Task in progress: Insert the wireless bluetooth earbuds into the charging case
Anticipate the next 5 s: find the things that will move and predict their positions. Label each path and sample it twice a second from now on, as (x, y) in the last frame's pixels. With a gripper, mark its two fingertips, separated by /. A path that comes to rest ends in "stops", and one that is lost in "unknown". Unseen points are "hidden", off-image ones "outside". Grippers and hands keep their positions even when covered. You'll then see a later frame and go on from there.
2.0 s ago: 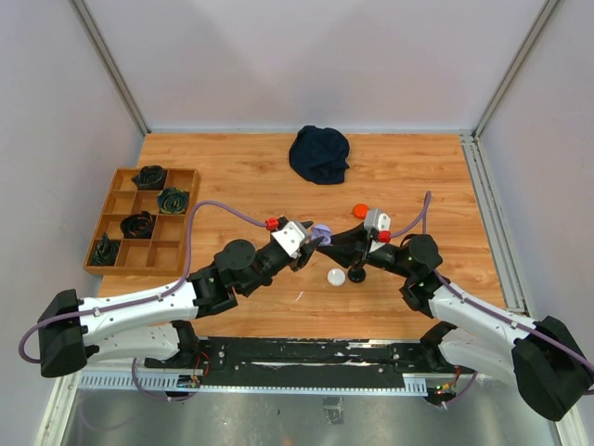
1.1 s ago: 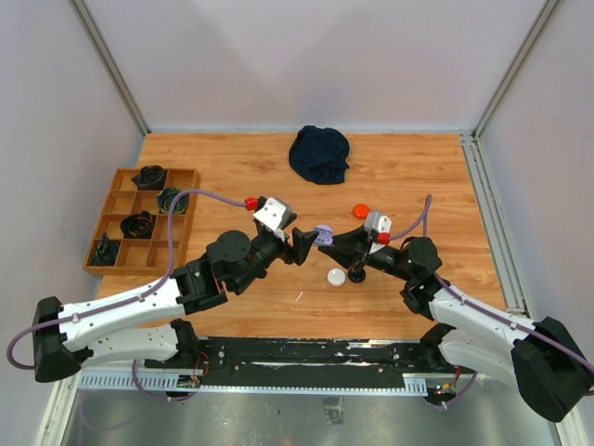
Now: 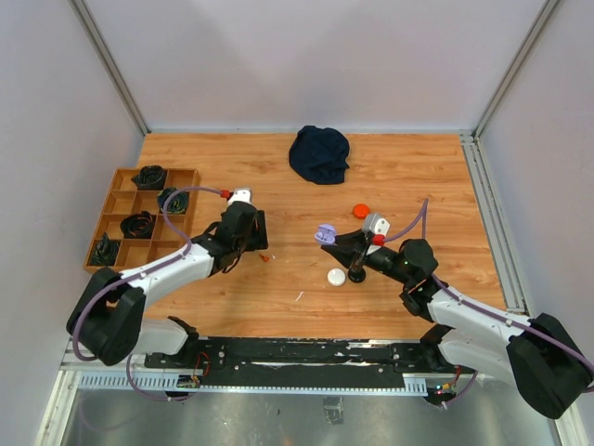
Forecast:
robot's left gripper: (244, 236)/(265, 235) (239, 246)/(259, 244) (231, 250)/(249, 247) (219, 249)/(235, 244) (227, 240)/(240, 236) (237, 230)/(251, 226) (245, 234)/(259, 232) (244, 242)/(258, 239) (241, 242)/(255, 239) (230, 240)/(244, 238) (236, 242)/(247, 240)

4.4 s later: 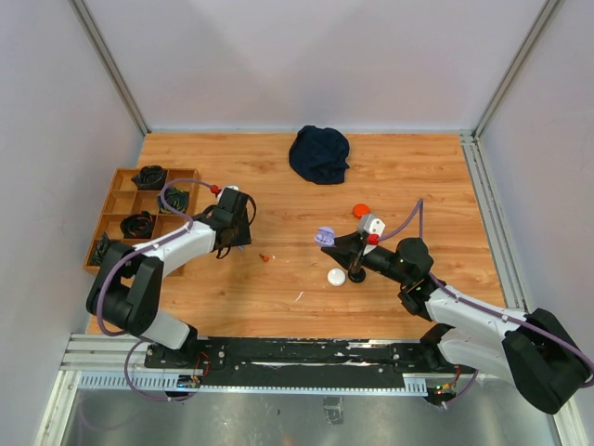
robot's left gripper: (230, 240)/(245, 238) (235, 242)/(247, 241) (241, 241)/(252, 240) (237, 239)/(246, 238) (240, 241)/(247, 241) (240, 243)/(248, 243) (243, 243)/(248, 243) (251, 236)/(255, 235) (273, 224)/(278, 224) (304, 220)/(309, 222) (325, 221)/(329, 224)

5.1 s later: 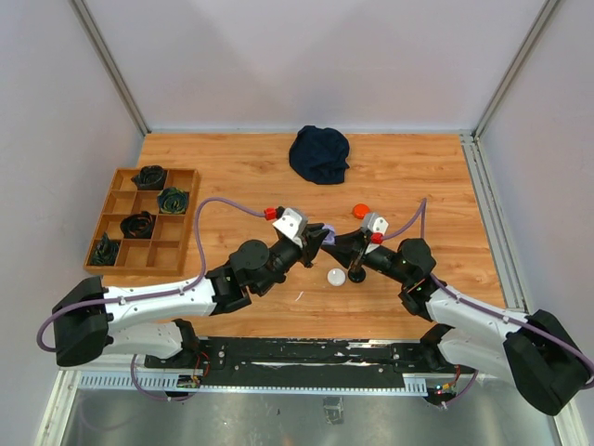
robot's left gripper: (325, 225)/(329, 228) (328, 226)/(332, 229) (328, 230)/(331, 233) (327, 231)/(331, 235) (327, 232)/(331, 236) (326, 233)/(331, 237) (322, 234)/(330, 241) (324, 233)/(337, 244) (330, 237)/(346, 248) (320, 237)/(339, 248) (315, 234)/(337, 245)

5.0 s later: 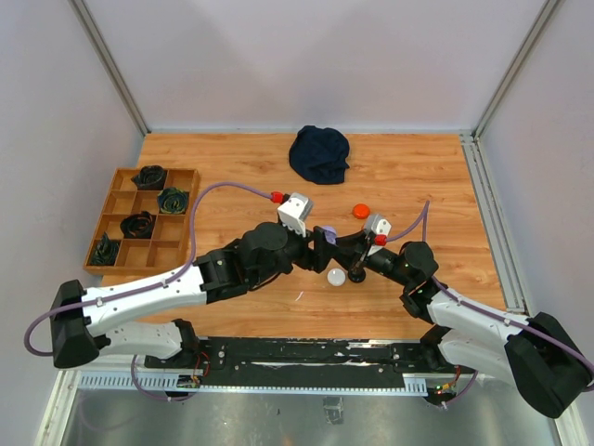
purple charging case: (329, 235) (329, 235) (329, 235) (323, 241) (323, 243) (322, 243) (318, 244) (315, 248) (322, 267) (316, 275) (315, 278)
robot's left gripper: (316, 235)/(338, 246) (325, 242)/(342, 252) (324, 238)/(343, 247) (302, 222)/(321, 230) (314, 235)/(328, 244) (319, 238)/(330, 247) (317, 228)/(327, 238) (268, 224)/(291, 228) (245, 238)/(273, 240) (234, 246)/(263, 245) (237, 244)/(265, 244)
robot's right gripper: (323, 246)/(326, 240) (323, 246)/(326, 240) (322, 246)/(325, 241) (321, 250)/(323, 245) (319, 253)/(321, 247) (318, 254)/(320, 248) (316, 257)/(318, 251) (313, 254)/(315, 248) (324, 276)/(327, 273) (316, 282)/(320, 280) (314, 287)/(320, 284)

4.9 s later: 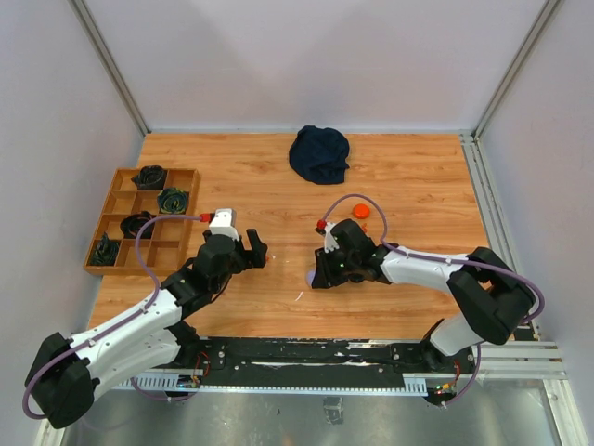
robot's left gripper: (237, 245)/(265, 244) (236, 246)/(264, 245) (238, 246)/(266, 246) (238, 246)/(266, 246) (239, 247)/(266, 247) (239, 247)/(267, 248) (248, 249)/(274, 250) (264, 243)/(287, 247) (285, 247)/(302, 253) (297, 253)/(306, 257) (299, 251)/(307, 255)
robot's right gripper: (313, 286)/(318, 284) (318, 283)/(330, 278) (336, 243)/(359, 234) (352, 218)/(377, 210) (351, 215)/(372, 209) (353, 216)/(366, 211) (340, 216)/(352, 209) (322, 234)/(327, 217) (315, 251)/(312, 232) (313, 259)/(307, 240) (310, 263)/(303, 245)

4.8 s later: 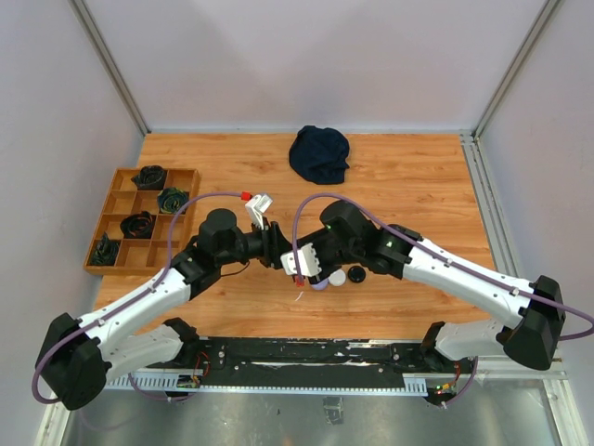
robot's left gripper: (299, 251)/(307, 255) (301, 253)/(305, 254) (295, 246)/(299, 248) (283, 239)/(286, 243) (277, 237)/(280, 242) (278, 232)/(281, 237) (281, 234)/(283, 239) (281, 235)/(283, 241) (281, 236)/(283, 242) (278, 231)/(284, 248) (279, 231)/(289, 253)
robot's right gripper: (310, 262)/(304, 244) (309, 264)/(303, 246) (310, 262)/(304, 235) (315, 241)/(321, 219) (304, 239)/(309, 224) (292, 242)/(292, 228) (287, 245)/(287, 237) (286, 245)/(285, 238) (286, 246)/(285, 238) (286, 250)/(285, 243) (288, 257)/(287, 250)

